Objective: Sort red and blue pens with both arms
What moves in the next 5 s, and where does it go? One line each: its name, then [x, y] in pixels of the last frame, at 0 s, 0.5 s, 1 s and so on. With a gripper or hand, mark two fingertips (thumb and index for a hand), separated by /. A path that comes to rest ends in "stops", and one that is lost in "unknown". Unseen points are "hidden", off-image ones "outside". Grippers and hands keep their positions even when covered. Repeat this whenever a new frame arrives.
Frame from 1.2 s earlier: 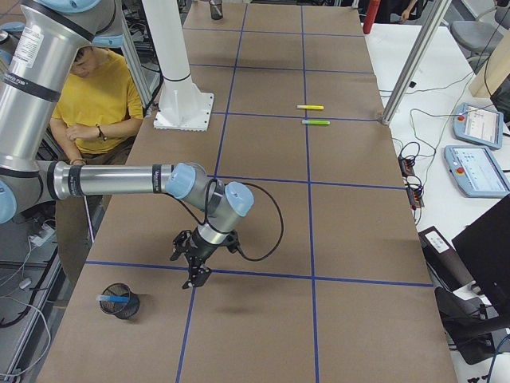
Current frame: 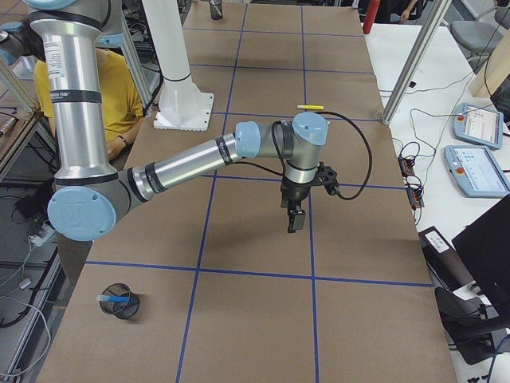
metal rod with green handle: hidden hidden [84, 209] [84, 200] [87, 162] [88, 152] [89, 148] stops
black robot gripper: [291, 232]/[300, 229] [299, 242]/[303, 238] [305, 252]/[306, 248] [287, 267]/[288, 263] [263, 277]/[263, 273] [257, 272]/[258, 268] stops
hand on the left: outside outside outside outside [70, 142]/[68, 148] [72, 138]/[70, 144] [74, 133]/[73, 138] [75, 129]/[73, 135] [75, 128]/[72, 134] [75, 129]/[73, 135] [78, 127]/[77, 135]
hand on the right: [106, 150]/[104, 162] [102, 152]/[101, 162] [99, 154]/[98, 163] [117, 161]/[116, 170] [113, 165]/[112, 174] [112, 166]/[111, 174] [111, 165]/[110, 173] [104, 166]/[104, 174] [103, 166]/[103, 174] [104, 166]/[103, 173] [103, 165]/[99, 170]

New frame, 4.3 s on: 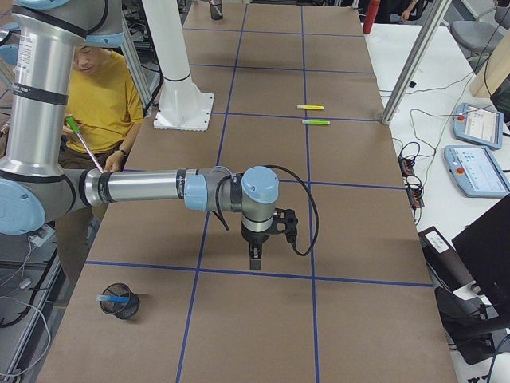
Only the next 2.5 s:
hand on the left: [73, 130]/[71, 135] [77, 128]/[75, 135] [80, 126]/[79, 135] [82, 125]/[81, 135] stops

